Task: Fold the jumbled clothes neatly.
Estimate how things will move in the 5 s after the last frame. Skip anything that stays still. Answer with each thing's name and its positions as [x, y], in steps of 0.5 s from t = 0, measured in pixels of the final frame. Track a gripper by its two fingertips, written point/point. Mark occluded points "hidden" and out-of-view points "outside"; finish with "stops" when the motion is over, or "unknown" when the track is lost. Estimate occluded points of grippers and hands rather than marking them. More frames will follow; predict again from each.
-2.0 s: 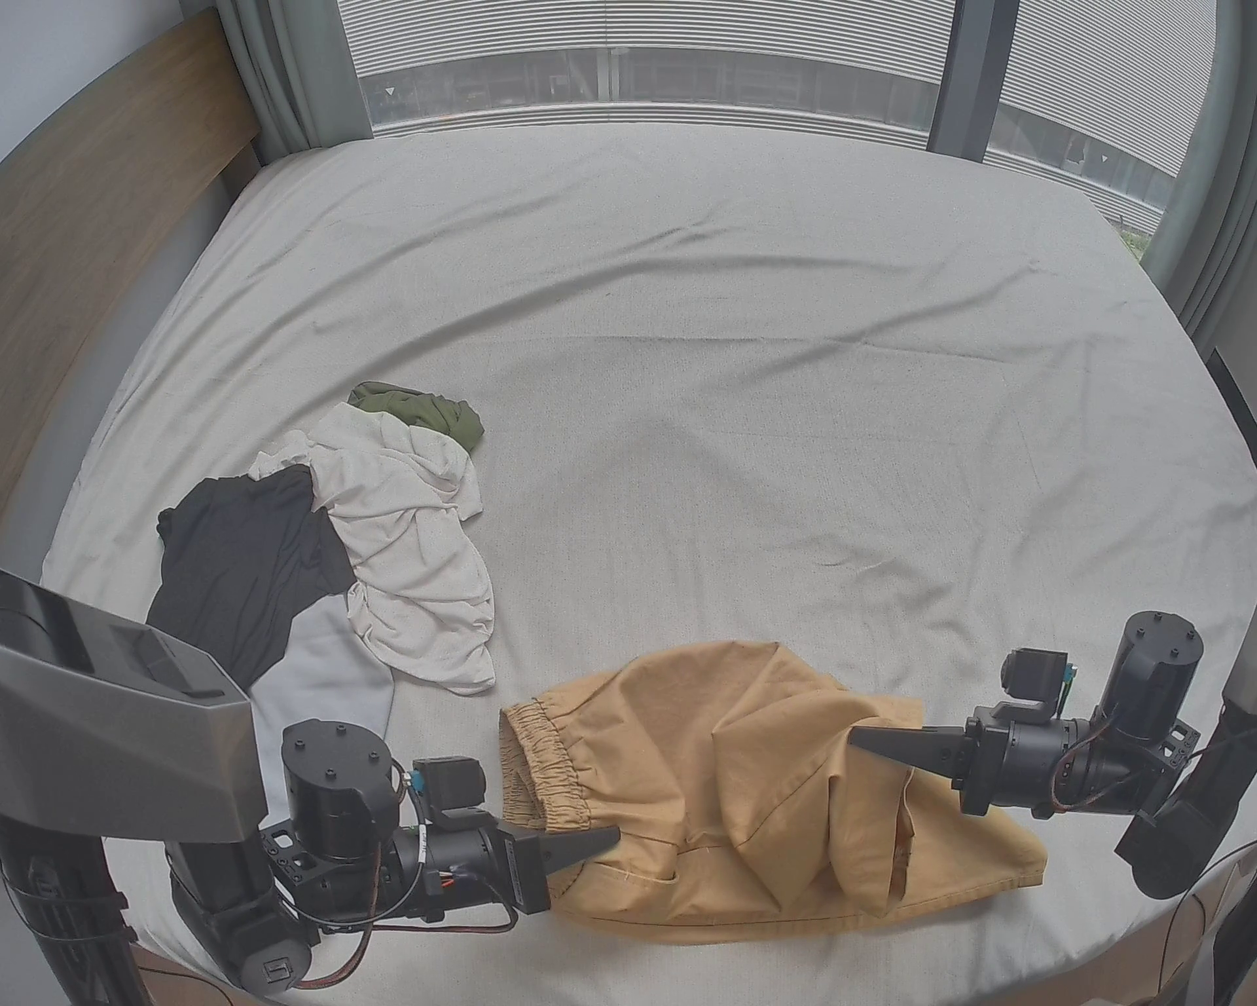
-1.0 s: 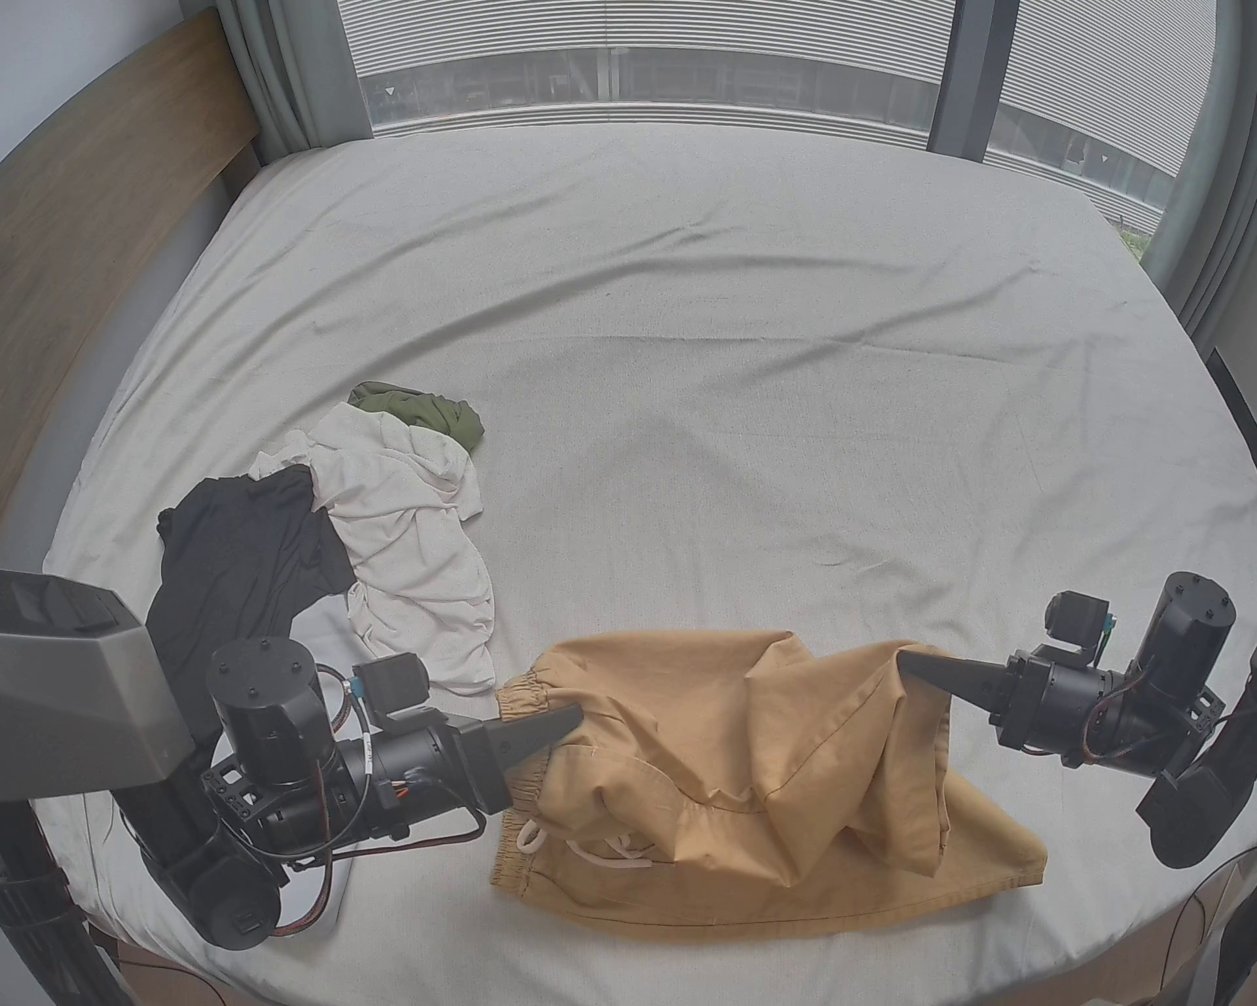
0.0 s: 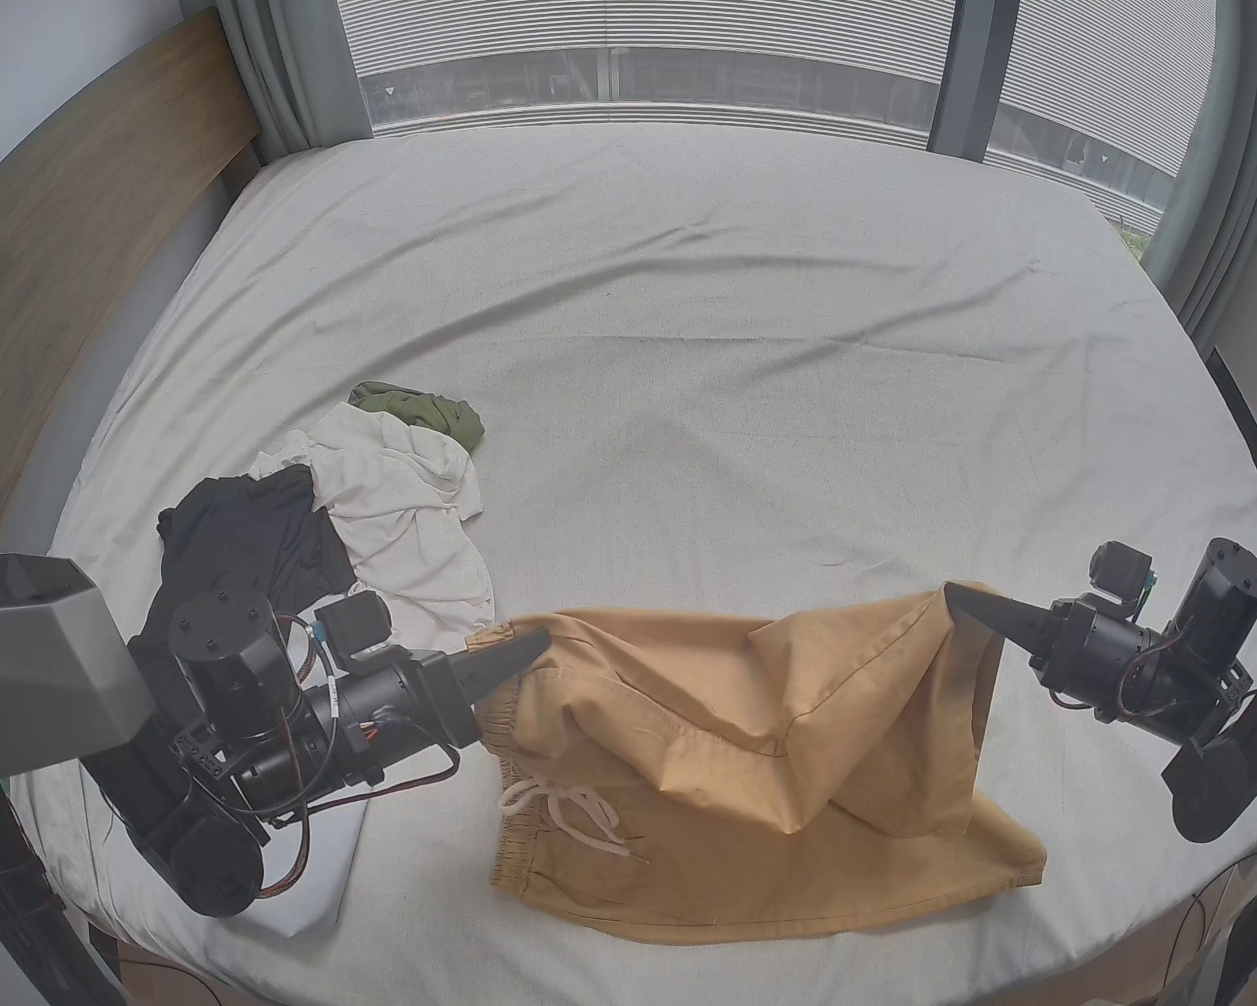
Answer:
tan drawstring shorts: [750, 770] [750, 749] [748, 736] [742, 719] [731, 695] [727, 677] [725, 669] [726, 668] [727, 667] [728, 664] [732, 653]
robot's left gripper: [537, 632]/[541, 632] [512, 581]/[515, 580] [491, 552]/[494, 550] [475, 535]/[477, 533] [448, 508]/[450, 507] [436, 494]/[438, 493] [436, 497]/[439, 496] [433, 498]/[436, 497] [433, 498]/[436, 497] [442, 499]/[445, 497] [457, 452]/[460, 450]
robot's right gripper: [953, 580]/[954, 581] [983, 540]/[984, 540] [999, 518]/[1000, 518] [1016, 499]/[1016, 499] [1037, 480]/[1037, 481] [1052, 467]/[1052, 468] [1066, 451]/[1066, 452] [1079, 444]/[1079, 445] [1087, 439]/[1087, 440] [1078, 439]/[1078, 440] [1044, 418]/[1044, 419]

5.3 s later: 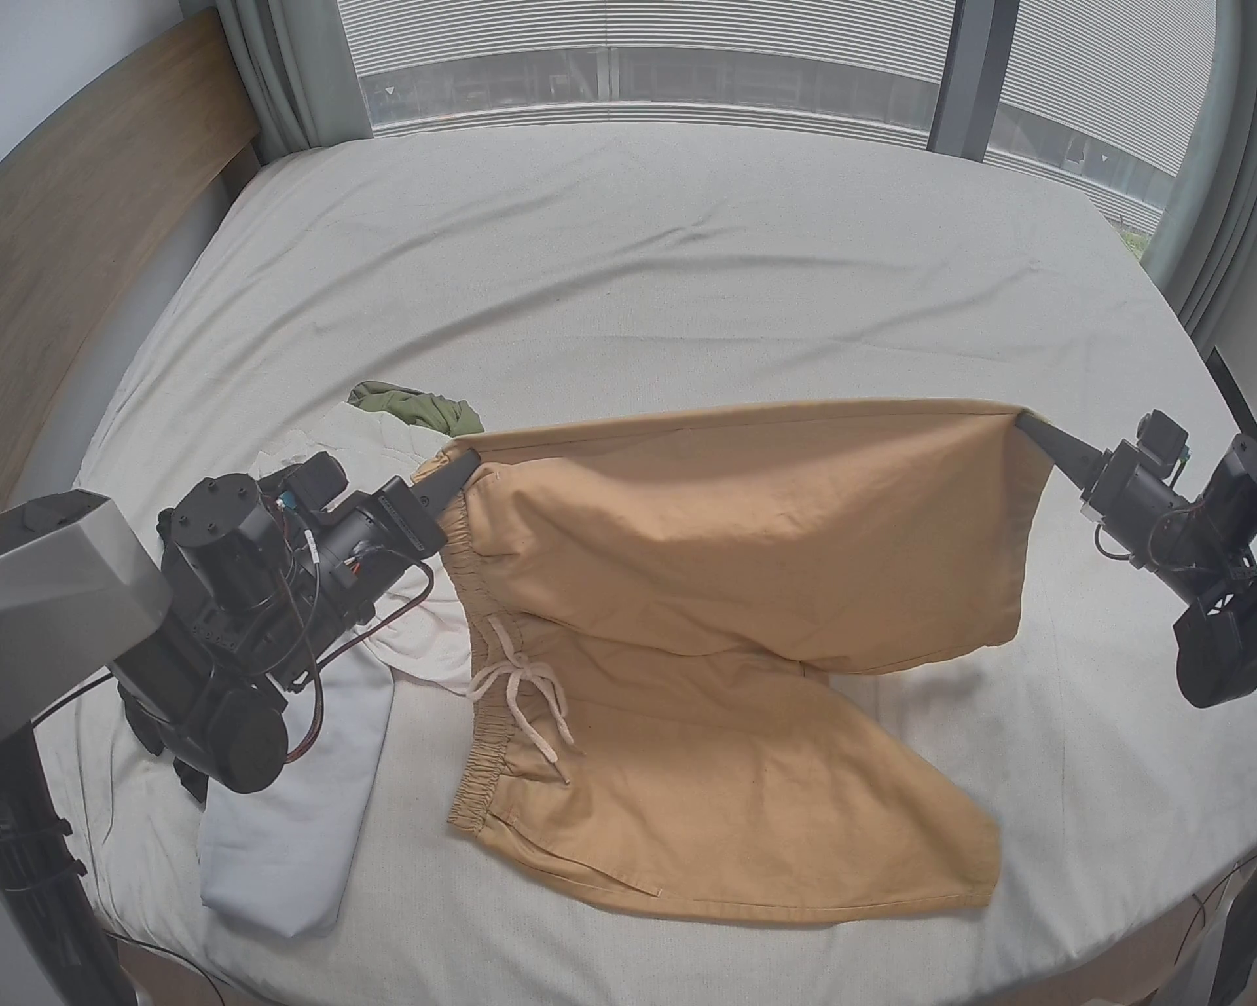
tan drawstring shorts: [735, 646] [729, 646] [721, 652] [709, 671] stops
robot's left gripper: [469, 456]/[472, 454] [475, 445]/[478, 443] [474, 445]/[486, 437] [455, 471]/[509, 434] [423, 549]/[482, 506] [373, 593]/[432, 566] [364, 656]/[400, 678] [381, 709]/[428, 746] [394, 732]/[445, 766] stops
robot's right gripper: [1023, 412]/[1023, 413] [993, 413]/[994, 414] [982, 421]/[985, 426] [971, 444]/[988, 469] [984, 474]/[1003, 494] [992, 470]/[1011, 489] [986, 564]/[1008, 569] [977, 670]/[1005, 671] [955, 771]/[991, 766] [935, 811]/[971, 810] [907, 800]/[937, 806]

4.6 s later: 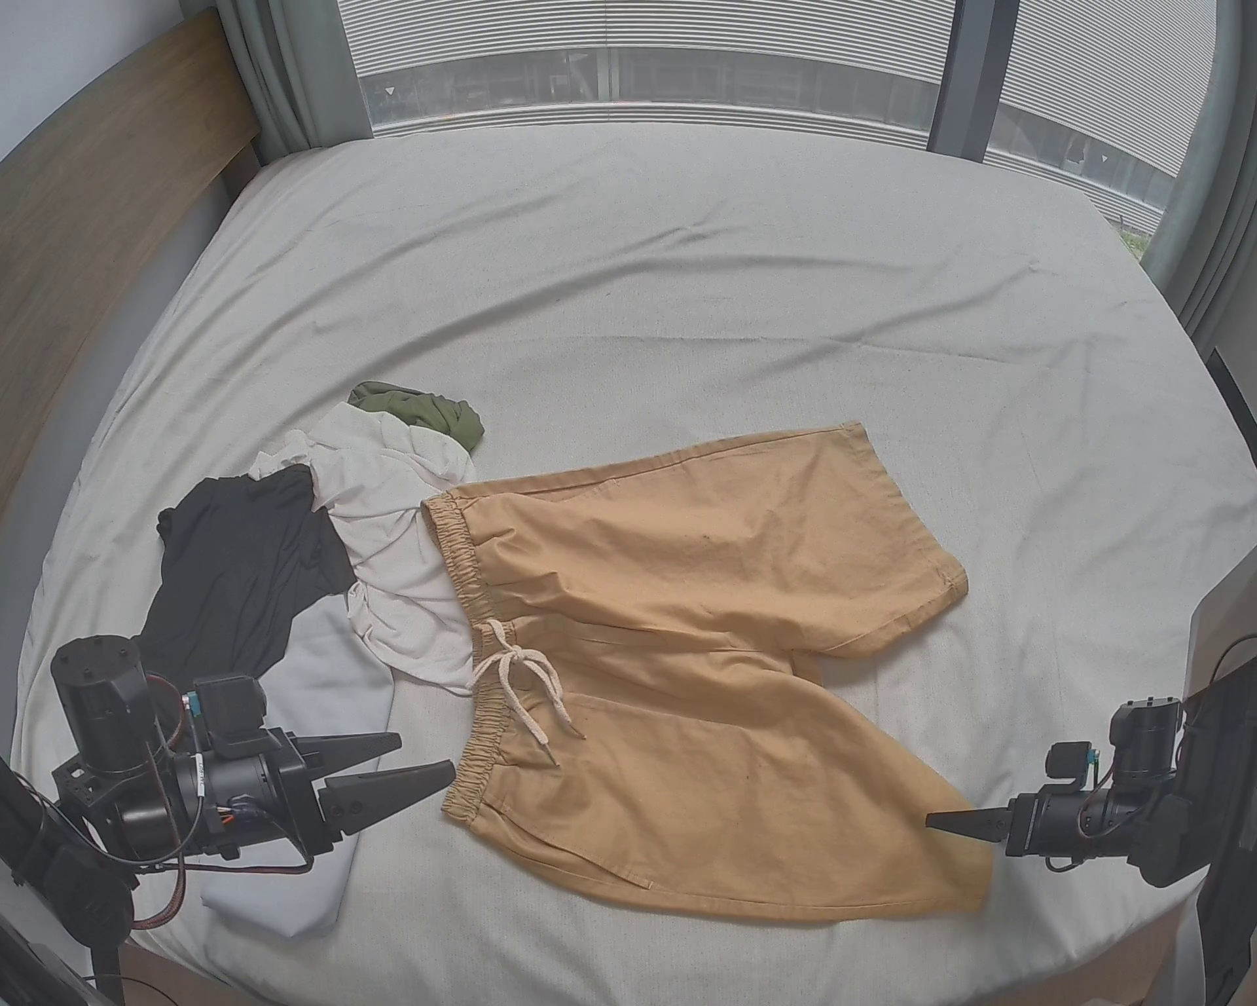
robot's right gripper: [928, 818]/[964, 816] [905, 784]/[931, 794] [868, 765]/[895, 766] [920, 719]/[951, 732] [905, 777]/[944, 781] [898, 795]/[900, 795] [822, 828]/[824, 826] [761, 843]/[789, 831] [775, 863]/[833, 832] [823, 842]/[886, 818] [796, 882]/[863, 852]

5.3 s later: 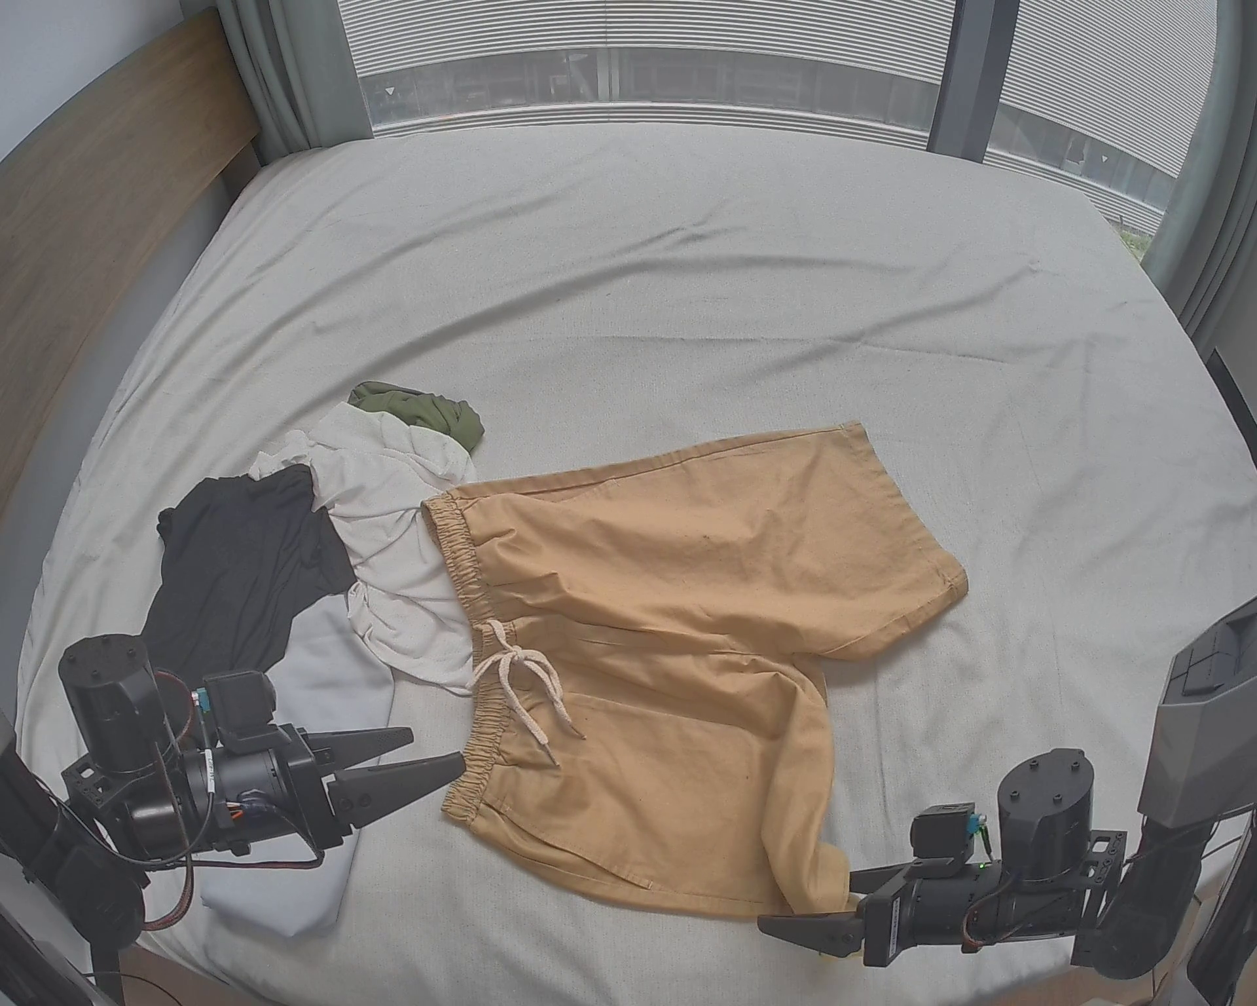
robot's right gripper: [759, 915]/[826, 875] [711, 884]/[779, 853] [748, 818]/[820, 806] [796, 722]/[863, 730] [841, 674]/[908, 694] [881, 650]/[948, 672] [901, 671]/[964, 700] [922, 697]/[928, 701] [946, 663]/[949, 665] [943, 674]/[976, 695] [898, 681]/[958, 718]

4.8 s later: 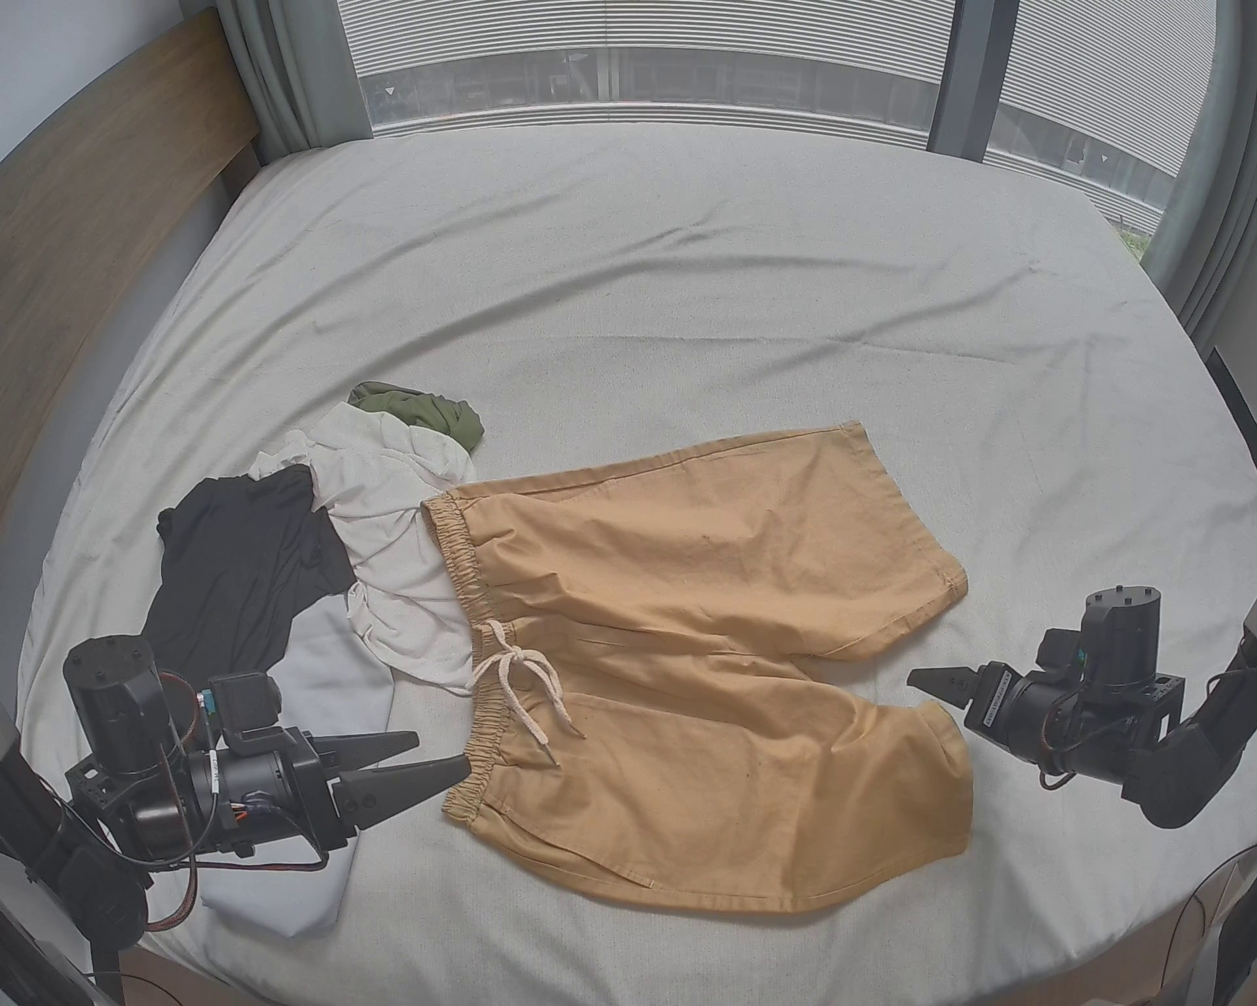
robot's right gripper: [910, 673]/[970, 709] [908, 698]/[937, 715] [928, 697]/[931, 699] [963, 656]/[966, 658] [998, 625]/[1000, 628] [989, 645]/[992, 647] [960, 638]/[1012, 683] [943, 626]/[982, 687] [954, 573]/[979, 645] [954, 610]/[983, 682] [943, 585]/[964, 662]

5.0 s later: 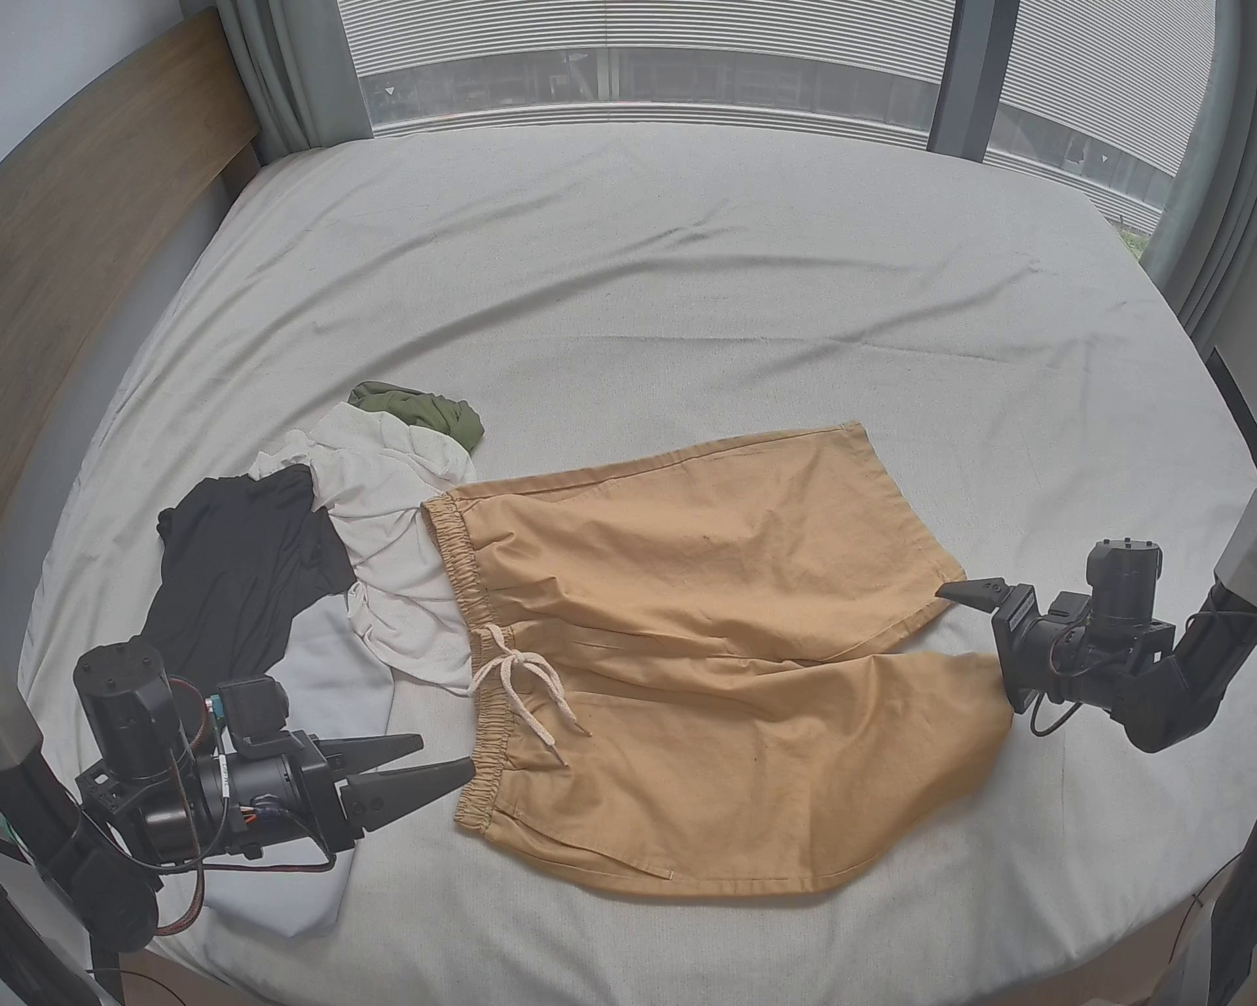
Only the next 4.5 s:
robot's right gripper: [943, 585]/[964, 662] [952, 568]/[969, 644] [968, 600]/[969, 603] [984, 584]/[985, 588] [954, 639]/[986, 701] [959, 640]/[971, 668] [975, 596]/[976, 600] [971, 581]/[972, 585] [960, 582]/[973, 619] [987, 597]/[1022, 640]

